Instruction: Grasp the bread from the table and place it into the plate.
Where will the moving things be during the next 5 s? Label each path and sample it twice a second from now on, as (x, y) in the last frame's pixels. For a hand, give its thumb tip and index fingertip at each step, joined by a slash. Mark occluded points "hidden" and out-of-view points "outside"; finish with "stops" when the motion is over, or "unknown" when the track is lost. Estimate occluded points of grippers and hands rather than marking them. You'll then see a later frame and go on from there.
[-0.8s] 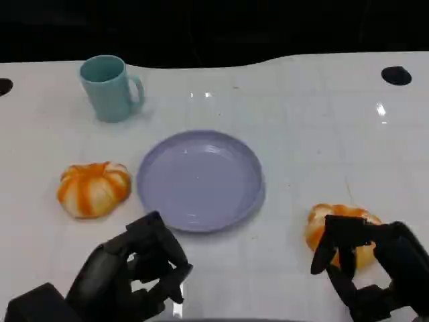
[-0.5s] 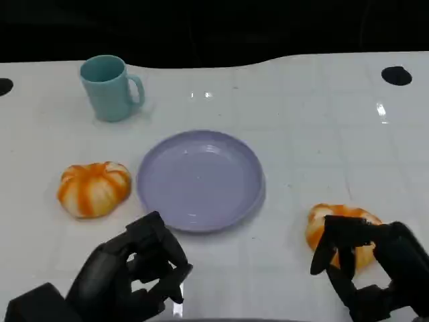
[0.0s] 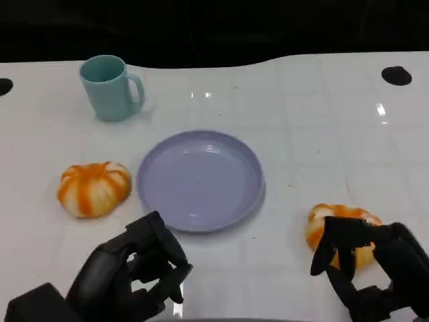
orange striped bread ring: (343, 237) (343, 237) (343, 237) (343, 237) (343, 237) (343, 237) (341, 235) (339, 234) (335, 223) (331, 203) (321, 176)
left robot hand: (190, 266)/(184, 264) (189, 266)/(183, 264) (190, 266)/(184, 265) (191, 267)/(185, 266) (194, 267)/(188, 266) (197, 267)/(191, 266) (198, 268)/(192, 267) (199, 269)/(193, 268) stops
right robot hand: (329, 268)/(313, 274) (327, 259)/(310, 262) (341, 272)/(308, 231) (352, 281)/(308, 206) (356, 273)/(317, 204) (356, 265)/(323, 203) (345, 256)/(317, 207) (334, 247)/(312, 211) (323, 237)/(305, 207) (310, 221)/(299, 198) (295, 198)/(291, 183)

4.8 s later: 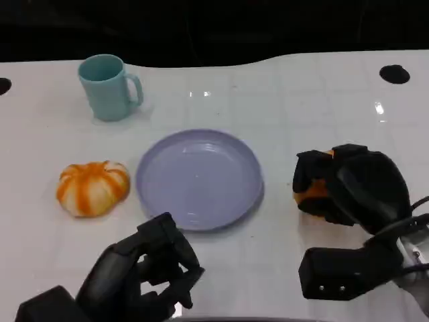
orange striped bread ring: (328, 184) (309, 164) (286, 150) (250, 160) (214, 170) (202, 176) (191, 181) (182, 186) stops
left robot hand: (202, 270)/(196, 269) (202, 269)/(196, 268) (203, 270)/(197, 268) (206, 272)/(200, 271) (209, 275)/(203, 274) (209, 275)/(203, 274) (209, 275)/(203, 274) (209, 275)/(203, 274) (210, 275)/(204, 273) (209, 273)/(203, 272) (207, 272)/(201, 270)
right robot hand: (300, 206)/(296, 190) (287, 185)/(282, 173) (271, 169)/(264, 157) (242, 170)/(229, 149) (214, 170)/(194, 141) (213, 176)/(194, 132) (212, 181)/(194, 123) (213, 186)/(195, 118) (227, 193)/(206, 142) (267, 229)/(248, 215) (308, 261)/(292, 265)

